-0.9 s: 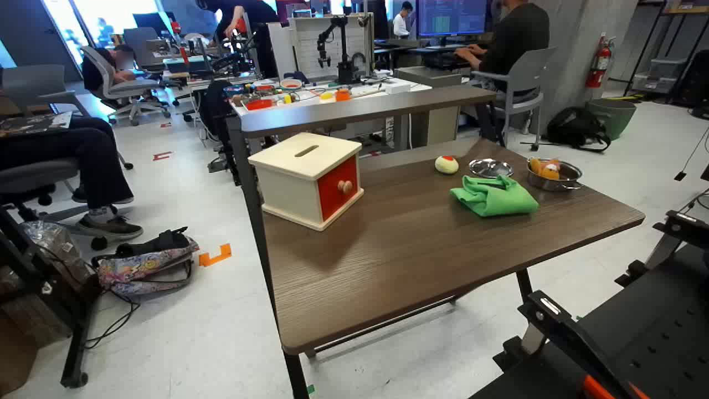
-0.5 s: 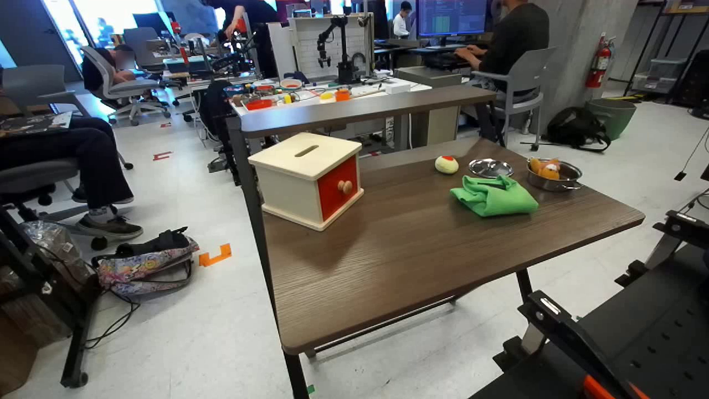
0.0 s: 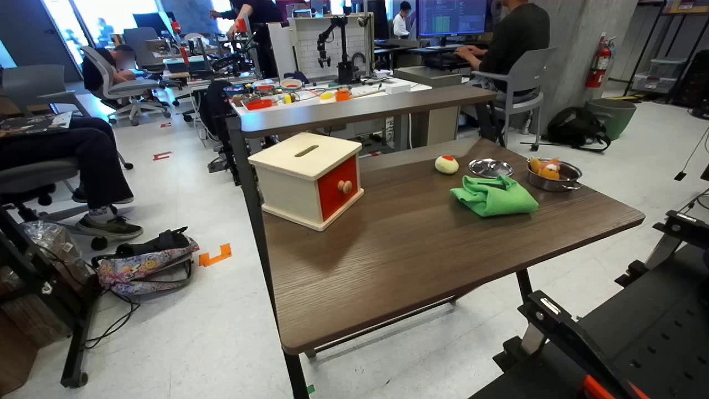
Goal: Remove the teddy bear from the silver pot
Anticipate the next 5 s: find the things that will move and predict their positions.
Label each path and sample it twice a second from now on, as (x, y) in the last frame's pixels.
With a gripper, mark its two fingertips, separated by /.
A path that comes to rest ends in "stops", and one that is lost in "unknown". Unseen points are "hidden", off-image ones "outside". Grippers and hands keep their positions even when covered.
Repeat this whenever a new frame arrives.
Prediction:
small brown teddy bear: (546, 170) (546, 170) (546, 170) (546, 170) (546, 170) (546, 170) (546, 170) (546, 170) (541, 169) (540, 166) (551, 143)
gripper: outside outside outside (628, 59)/(570, 57) (576, 119)/(527, 119) (580, 149)/(534, 149) (590, 154)/(543, 153) (572, 165)/(539, 165) (550, 170)/(543, 170) (546, 165)/(542, 165) (561, 142)/(557, 142)

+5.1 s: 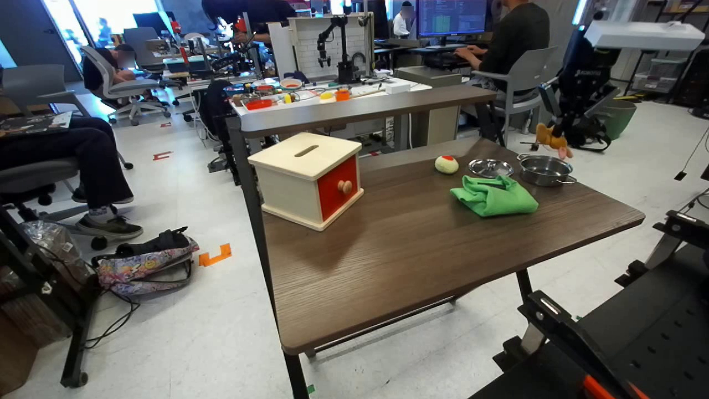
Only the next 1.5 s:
small brown teddy bear: (553, 140) (523, 116) (476, 153) (427, 194)
gripper: (562, 136)/(558, 136) (534, 108)/(530, 108) (467, 143)/(463, 144) (428, 188)/(424, 189)

